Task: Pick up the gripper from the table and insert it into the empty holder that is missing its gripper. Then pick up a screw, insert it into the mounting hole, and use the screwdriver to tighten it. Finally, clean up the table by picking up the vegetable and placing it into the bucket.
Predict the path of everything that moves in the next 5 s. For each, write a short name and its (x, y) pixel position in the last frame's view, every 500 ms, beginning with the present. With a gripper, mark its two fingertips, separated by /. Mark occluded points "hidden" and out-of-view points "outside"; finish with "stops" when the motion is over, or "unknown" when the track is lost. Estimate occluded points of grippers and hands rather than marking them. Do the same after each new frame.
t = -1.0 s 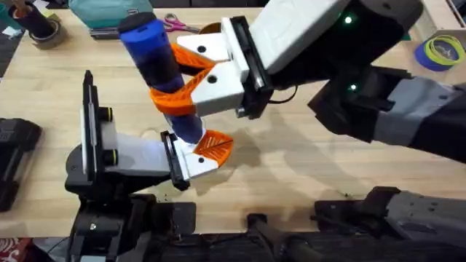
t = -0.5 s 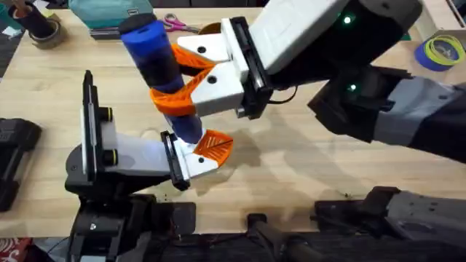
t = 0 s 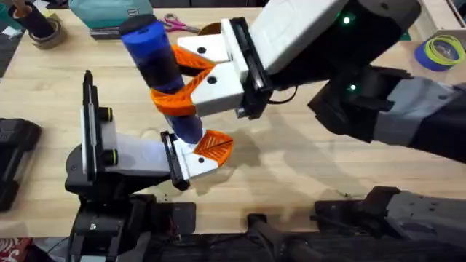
blue electric screwdriver: (163, 79) (158, 47) (218, 48) (278, 48) (325, 56) (324, 84) (323, 88) stops
robot's left gripper: (233, 142)/(233, 142) (233, 142)/(233, 142) (233, 142)/(233, 142) (233, 142)/(233, 142) (233, 142)/(233, 142) (233, 142)/(233, 142) (233, 142)/(233, 142) (225, 123)/(242, 163) (205, 97)/(233, 127) (178, 77)/(213, 89) (162, 84)/(197, 86)
robot's right gripper: (145, 85)/(145, 85) (119, 19)/(119, 19) outside (298, 13)/(298, 13) (312, 52)/(312, 52) (310, 88)/(310, 88) (312, 102)/(312, 73) (323, 66)/(342, 27) (345, 28)/(396, 3) (365, 73)/(418, 58) (352, 97)/(398, 84)

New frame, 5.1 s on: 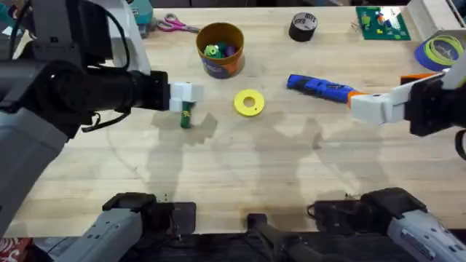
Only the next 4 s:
green toy vegetable bundle: (186, 111) (186, 111) (186, 111) (186, 111) (184, 112) (182, 80) (190, 29) (216, 34) (218, 46)
robot's left gripper: (162, 86)/(196, 88) (164, 103)/(199, 105) (174, 111)/(204, 112) (177, 111)/(194, 111) (186, 111)/(186, 111) (182, 76)/(182, 76) (193, 15)/(193, 15) (219, 23)/(219, 23) (202, 23)/(234, 25)

